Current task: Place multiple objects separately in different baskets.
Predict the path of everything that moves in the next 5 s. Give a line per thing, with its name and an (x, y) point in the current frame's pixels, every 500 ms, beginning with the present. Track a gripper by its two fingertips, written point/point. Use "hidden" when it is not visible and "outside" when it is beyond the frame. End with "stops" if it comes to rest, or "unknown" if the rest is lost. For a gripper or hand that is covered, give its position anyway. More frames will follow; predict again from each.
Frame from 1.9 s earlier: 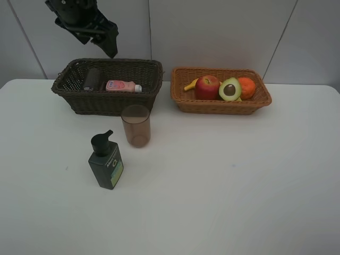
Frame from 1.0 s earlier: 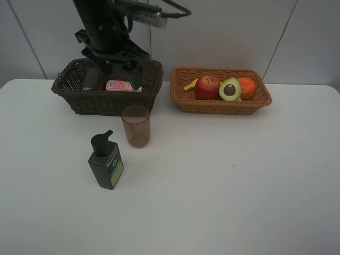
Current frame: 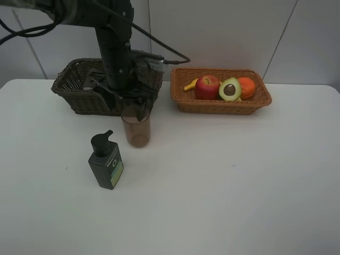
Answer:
translucent brown cup: (137, 126) (137, 126) (137, 126) (139, 126) (141, 124) (146, 113) (158, 86) (149, 66) (122, 52) (119, 60) (120, 61)
black gripper: (111, 110)/(141, 121) (111, 119)/(140, 125) (113, 121)/(136, 124) (124, 123)/(131, 122) (126, 123)/(133, 121) (131, 112)/(138, 110) (142, 85)/(148, 83) (134, 65)/(139, 62) (106, 51)/(113, 48) (105, 58)/(110, 55) (106, 59)/(112, 57)

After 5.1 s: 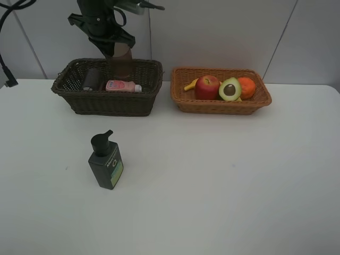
translucent brown cup: (120, 61) (121, 70) (122, 82) (122, 84) stops
black gripper: (107, 59)/(112, 57) (104, 58)/(117, 61) (99, 54)/(123, 64) (95, 50)/(121, 62) (101, 38)/(130, 48) (110, 44)/(143, 54) (95, 83)/(129, 96) (91, 121)/(125, 134) (91, 142)/(123, 155) (93, 151)/(119, 162) (97, 152)/(116, 161)

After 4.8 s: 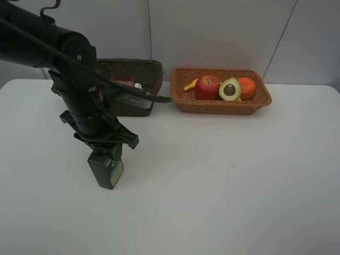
black pump bottle: (105, 161) (105, 162) (104, 160) (104, 156) (96, 126) (85, 79) (89, 59) (99, 50) (103, 55) (106, 60) (105, 70)
black gripper: (96, 152)/(116, 161) (98, 153)/(116, 160) (97, 151)/(116, 159) (97, 146)/(116, 154) (90, 114)/(109, 120) (78, 66)/(98, 71) (82, 48)/(100, 54) (93, 43)/(108, 49) (97, 49)/(112, 55) (101, 55)/(115, 61) (99, 53)/(117, 61)

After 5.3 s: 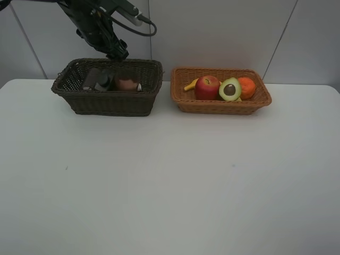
translucent brown cup: (126, 82) (134, 87) stops
black gripper: (96, 50)/(120, 62) (96, 50)/(120, 62) (97, 50)/(121, 62) (84, 38)/(111, 53) (44, 42)/(76, 57) (3, 82)/(23, 95) outside outside outside outside outside

